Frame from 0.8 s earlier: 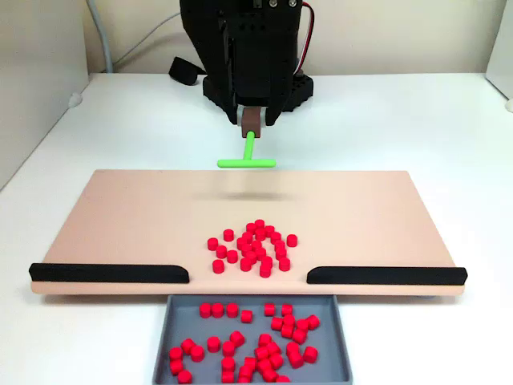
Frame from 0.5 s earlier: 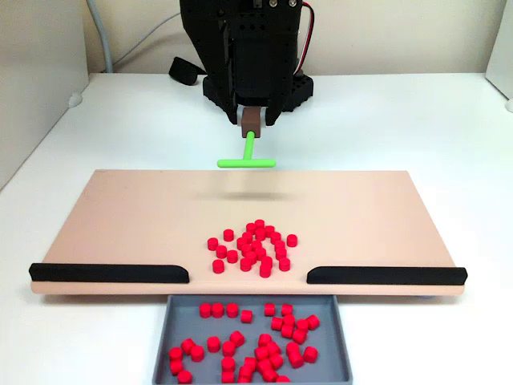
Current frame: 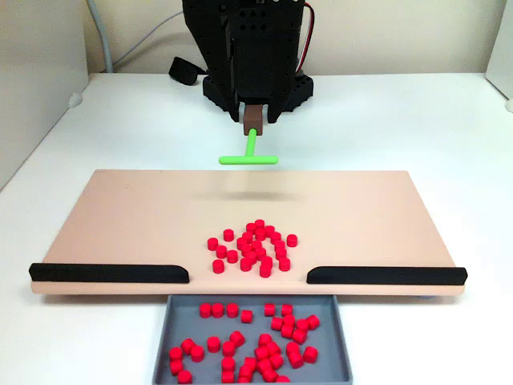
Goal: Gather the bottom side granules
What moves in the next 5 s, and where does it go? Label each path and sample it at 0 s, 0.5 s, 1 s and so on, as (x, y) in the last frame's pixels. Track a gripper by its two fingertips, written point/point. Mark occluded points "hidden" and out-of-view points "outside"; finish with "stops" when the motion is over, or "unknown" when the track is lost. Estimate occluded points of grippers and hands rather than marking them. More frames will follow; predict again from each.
green T-shaped pusher with brown handle: (251, 137) (252, 132) (249, 121) (260, 120) (262, 130) (262, 159) (259, 181) (258, 194) (257, 203) (255, 205) (259, 168)
black robot gripper: (237, 121)/(270, 122) (239, 117)/(272, 119) (237, 108)/(271, 109) (247, 105)/(281, 107) (248, 115)/(280, 115) (248, 144)/(279, 144) (245, 165)/(276, 166) (243, 178)/(274, 179) (242, 187)/(275, 187) (242, 188)/(274, 189) (245, 152)/(279, 154)

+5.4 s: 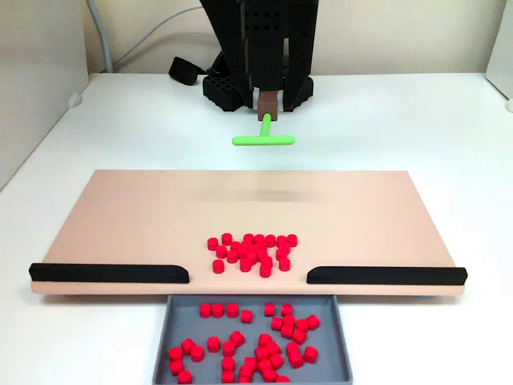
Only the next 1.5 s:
green T-shaped pusher with brown handle: (265, 121) (262, 120) (258, 118) (255, 117)

